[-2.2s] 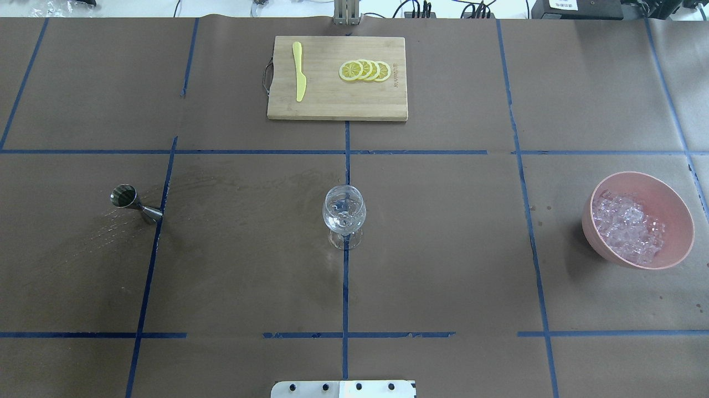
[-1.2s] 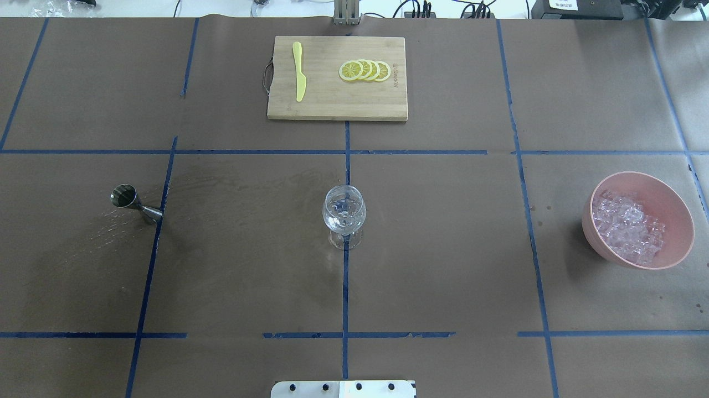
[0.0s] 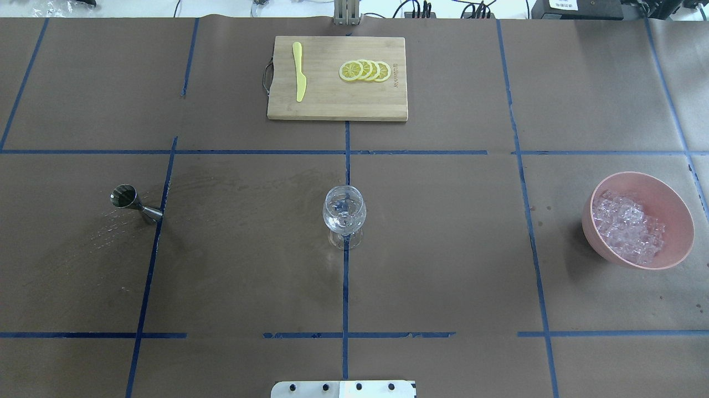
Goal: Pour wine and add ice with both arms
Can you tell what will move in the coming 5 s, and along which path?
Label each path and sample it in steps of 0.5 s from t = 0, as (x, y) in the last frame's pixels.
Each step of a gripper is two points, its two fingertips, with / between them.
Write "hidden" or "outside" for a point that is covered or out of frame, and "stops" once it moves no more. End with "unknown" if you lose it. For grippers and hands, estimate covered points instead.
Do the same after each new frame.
robot's left gripper: outside (54, 106)/(94, 120) (70, 127)/(115, 136) (72, 157)/(120, 161) (82, 182)/(129, 185) (95, 192)/(141, 195) (108, 199)/(152, 202) (120, 205)/(155, 207) (125, 209)/(158, 212) (128, 212)/(161, 215) (126, 207)/(158, 210)

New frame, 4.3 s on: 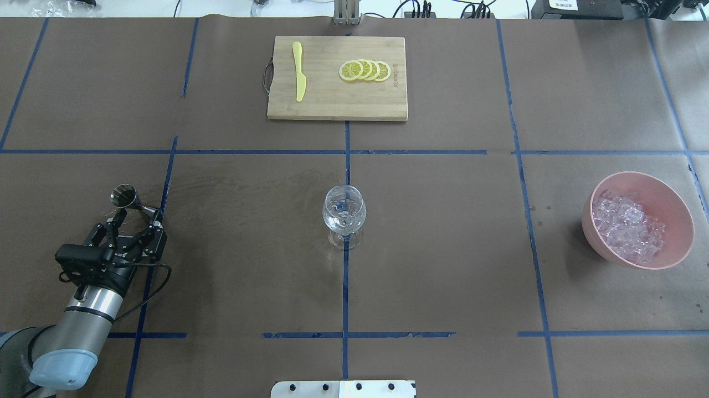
steel jigger: (136, 203) (136, 203) (136, 203) (136, 203) (136, 203) (136, 203) (136, 203) (136, 202) (132, 198) (128, 191) (126, 183)
robot's left gripper: (126, 210)/(159, 213) (130, 213)/(163, 216) (120, 200)/(153, 203) (120, 196)/(154, 198) (126, 197)/(160, 200) (129, 197)/(158, 200) (130, 197)/(156, 200) (131, 197)/(153, 199) (135, 194)/(146, 195) (130, 186)/(141, 186) (126, 180)/(137, 181)

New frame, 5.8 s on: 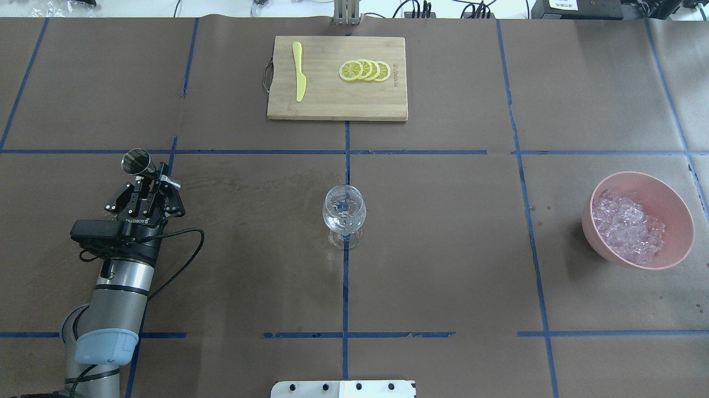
steel jigger: (150, 170) (159, 168) (168, 165) (177, 163) (212, 177) (248, 191) (284, 192) (297, 192) (305, 194) (306, 192) (301, 187)
robot's left gripper: (153, 164)/(164, 164) (169, 162)/(180, 162) (178, 161)/(188, 162) (182, 157)/(192, 158) (195, 162)/(208, 163) (243, 185)/(255, 187) (275, 185)/(286, 188) (285, 185)/(296, 188) (293, 183)/(302, 188) (296, 179)/(304, 184) (294, 172)/(300, 177)

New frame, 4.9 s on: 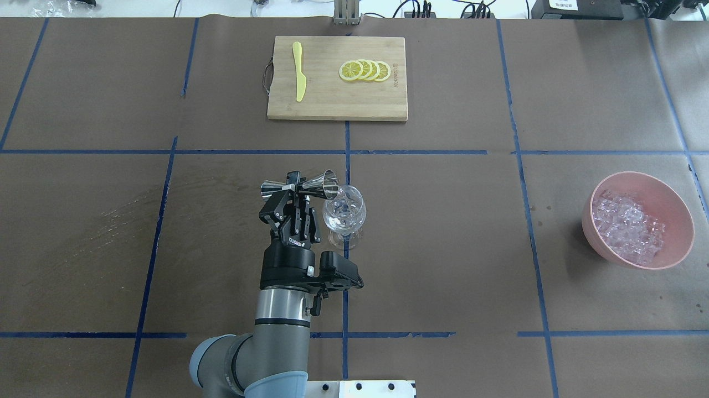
steel jigger: (301, 187) (298, 186) (297, 186) (297, 187) (297, 185) (287, 182) (275, 178) (263, 180) (243, 195) (178, 206) (139, 218)
robot's left gripper: (294, 172)/(300, 178) (290, 169)/(295, 174) (291, 170)/(294, 175) (293, 170)/(295, 176) (293, 167)/(294, 172) (283, 167)/(286, 173) (269, 162)/(275, 168) (255, 164)/(264, 170) (238, 181)/(249, 187) (182, 192)/(193, 198) (146, 205)/(156, 211)

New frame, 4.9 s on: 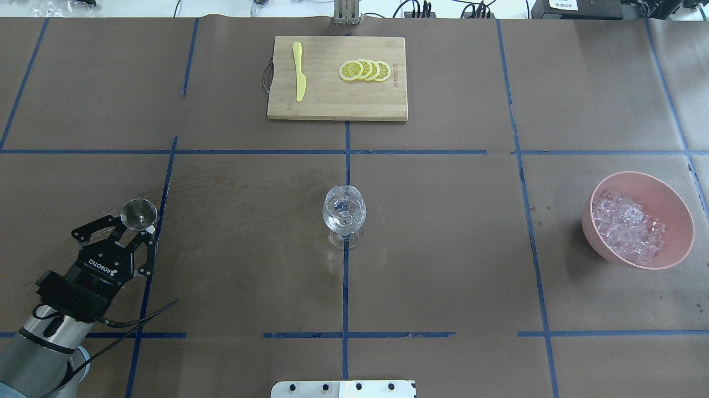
steel jigger: (141, 217) (126, 228) (127, 212) (130, 194) (134, 190) (133, 193) (131, 194) (132, 195) (133, 196) stops
robot's left gripper: (147, 203)/(158, 209) (141, 219)/(150, 226) (141, 218)/(149, 224) (140, 191)/(148, 195) (142, 186)/(151, 190) (143, 192)/(151, 196) (139, 192)/(148, 195) (140, 194)/(148, 197) (141, 194)/(149, 197) stops

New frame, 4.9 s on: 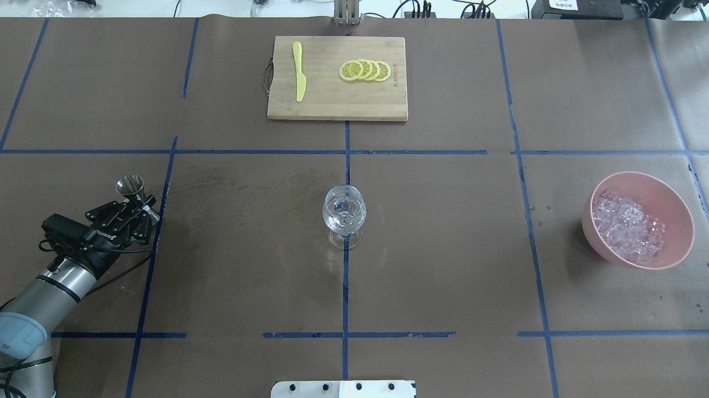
robot's left gripper: (145, 195)/(153, 198) (133, 192)/(149, 197) (121, 190)/(145, 197) (119, 191)/(153, 203) (120, 190)/(158, 203) (115, 178)/(156, 192) (104, 155)/(147, 173) (71, 94)/(114, 120) outside/(23, 55) outside outside

